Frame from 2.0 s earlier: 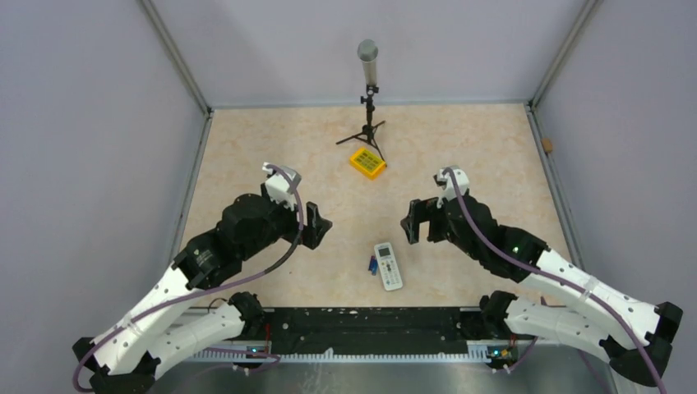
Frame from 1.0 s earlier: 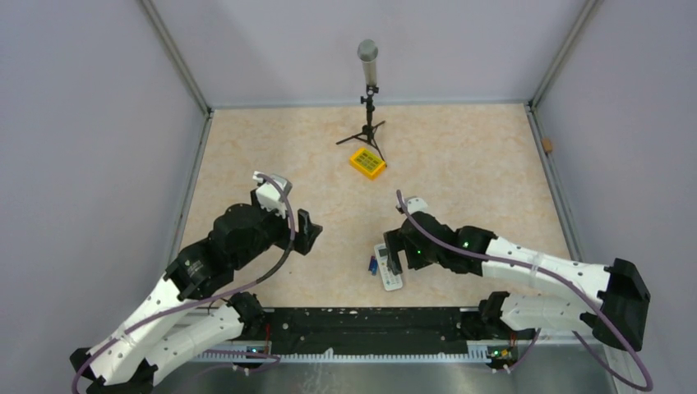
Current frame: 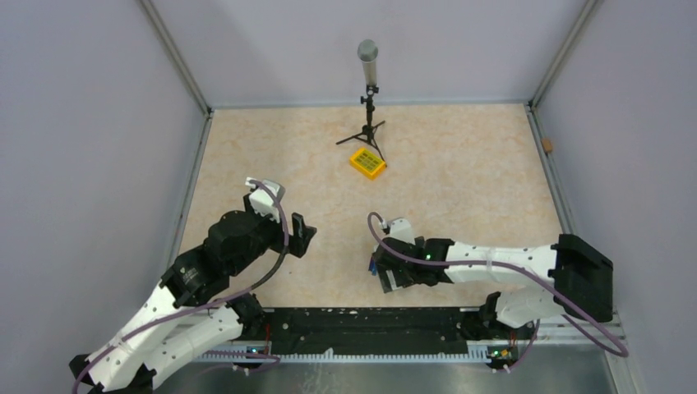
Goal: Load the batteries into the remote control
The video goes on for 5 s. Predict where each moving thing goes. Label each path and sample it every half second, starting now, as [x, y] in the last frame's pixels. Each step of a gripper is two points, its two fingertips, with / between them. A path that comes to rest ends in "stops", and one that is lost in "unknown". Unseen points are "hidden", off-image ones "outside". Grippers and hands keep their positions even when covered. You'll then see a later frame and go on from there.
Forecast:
white remote control: [388, 266] [388, 266] [388, 266] [387, 261] [379, 249] [364, 246] [352, 248] [349, 248] [347, 249] [345, 245] [340, 240]
robot's left gripper: [284, 215]/[314, 228] [283, 216]/[314, 228] [284, 216]/[314, 228] [299, 225]/[327, 233] [323, 222]/[345, 227] [339, 222]/[350, 224] [344, 224]/[348, 227] [345, 228]/[344, 232] [345, 230]/[344, 232] [340, 228]/[343, 229] [332, 226]/[338, 223]
robot's right gripper: [386, 282]/[414, 271] [381, 283]/[406, 274] [386, 281]/[400, 277] [385, 276]/[400, 271] [381, 270]/[395, 266] [359, 264]/[366, 260] [354, 268]/[356, 263] [350, 268]/[352, 263] [349, 268]/[351, 262] [351, 269]/[360, 259] [342, 255]/[359, 240]

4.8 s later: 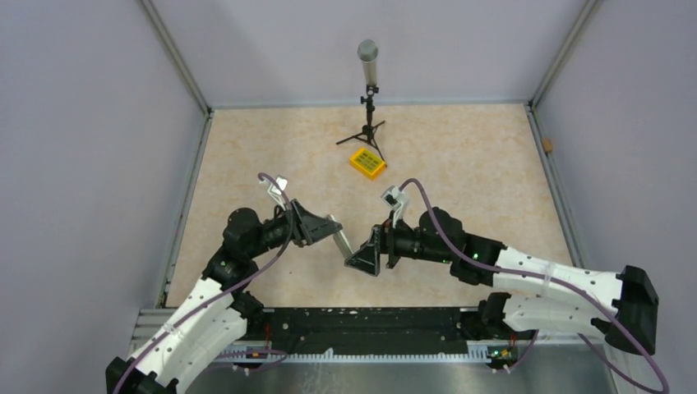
white remote control: [342, 239] [339, 242] [338, 242] [339, 242] [348, 242] [354, 251] [352, 267] [348, 271] [347, 272] [349, 268] [350, 256]
grey battery cover: [345, 250] [343, 251] [342, 251] [344, 251] [353, 251] [363, 260] [363, 275] [359, 279] [359, 279] [362, 274] [366, 260]
robot's left gripper: [335, 225]/[340, 224] [329, 228]/[337, 224] [328, 227]/[335, 222] [329, 228]/[335, 223] [330, 231]/[342, 226] [337, 236]/[345, 242] [343, 250]/[344, 262] [345, 263]/[344, 274] [346, 270]/[345, 273] [346, 264]/[346, 268] [344, 251]/[346, 253]
robot's right gripper: [345, 260]/[360, 247] [342, 256]/[360, 242] [337, 259]/[350, 248] [343, 256]/[347, 253] [355, 257]/[358, 254] [368, 263]/[370, 260] [368, 289]/[369, 286] [363, 289]/[364, 286] [363, 291]/[363, 287] [364, 291]/[365, 281] [372, 271]/[383, 255]

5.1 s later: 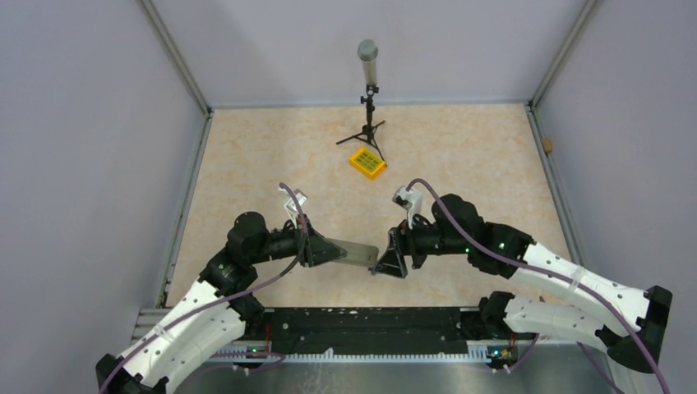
robot's right gripper: [374, 267]/[386, 252] [368, 260]/[380, 251] [360, 251]/[370, 246] [359, 249]/[369, 244] [359, 249]/[369, 244] [358, 249]/[369, 245] [355, 252]/[367, 248] [354, 251]/[366, 247] [355, 256]/[366, 251] stops

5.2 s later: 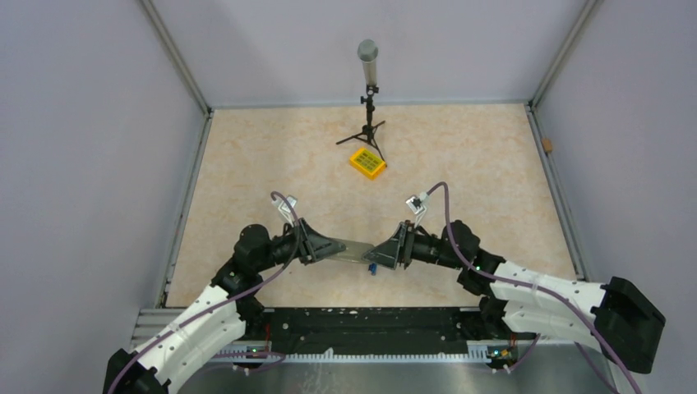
white remote control: [347, 250] [349, 249] [350, 250] [351, 251] [353, 250] [357, 242] [364, 229] [365, 224] [367, 219] [354, 236] [342, 263]
grey battery cover: [363, 254] [364, 256] [365, 256] [369, 259] [381, 260] [384, 252] [397, 237] [423, 241] [448, 245] [453, 246] hidden
robot's left gripper: [344, 247]/[345, 246] [345, 241]/[346, 240] [346, 241]/[347, 240] [345, 243]/[347, 242] [346, 240]/[348, 240] [351, 232]/[354, 231] [363, 216]/[367, 215] [372, 204]/[376, 202] [365, 207]/[369, 205] [351, 225]/[355, 224] [335, 258]/[339, 255]
robot's right gripper: [362, 256]/[367, 253] [366, 259]/[367, 255] [369, 260]/[370, 256] [369, 261]/[370, 256] [370, 257]/[374, 254] [369, 248]/[376, 246] [381, 227]/[391, 227] [395, 218]/[405, 220] [398, 226]/[410, 226] [389, 239]/[402, 236] [387, 258]/[402, 254]

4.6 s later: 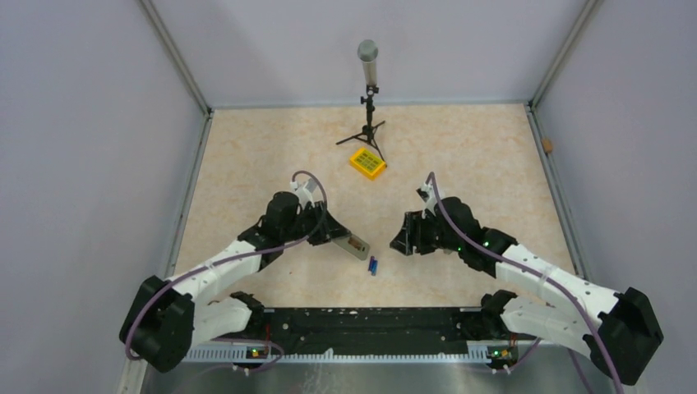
white remote control: [350, 243] [340, 271] [341, 274] stops
blue battery: [375, 267] [375, 267] [375, 267] [375, 267] [375, 267] [375, 267] [376, 268] [380, 271] [383, 277] [383, 283] hidden
robot's left gripper: [346, 233]/[350, 232] [333, 264]/[338, 261] [330, 273]/[341, 264] [320, 275]/[340, 264] [309, 275]/[331, 266] [309, 274]/[332, 265] [310, 273]/[333, 264] stops
robot's right gripper: [391, 243]/[405, 240] [385, 261]/[400, 256] [384, 264]/[400, 259] [375, 257]/[391, 251] [375, 261]/[385, 257] [373, 262]/[382, 258] [374, 261]/[382, 258] [376, 261]/[383, 258] [384, 270]/[389, 268] [381, 272]/[390, 268] [376, 285]/[389, 274]

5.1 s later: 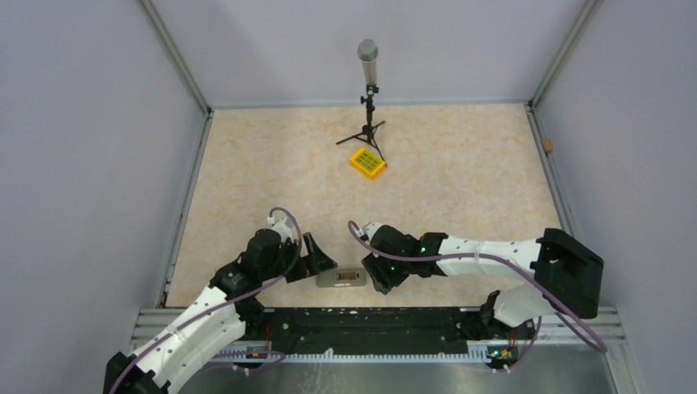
robot's left gripper: [315, 271]/[335, 264] [316, 273]/[336, 266] [315, 273]/[335, 265] [313, 276]/[334, 267] [319, 277]/[340, 269] [326, 275]/[346, 267] [309, 266]/[333, 259] [296, 262]/[321, 252] [287, 258]/[311, 246] stops
robot's right gripper: [376, 288]/[388, 277] [378, 295]/[387, 285] [382, 288]/[382, 287] [389, 289]/[390, 289] [388, 282]/[388, 281] [376, 275]/[376, 274] [367, 276]/[367, 276] [361, 273]/[361, 272] [358, 276]/[358, 276] stops

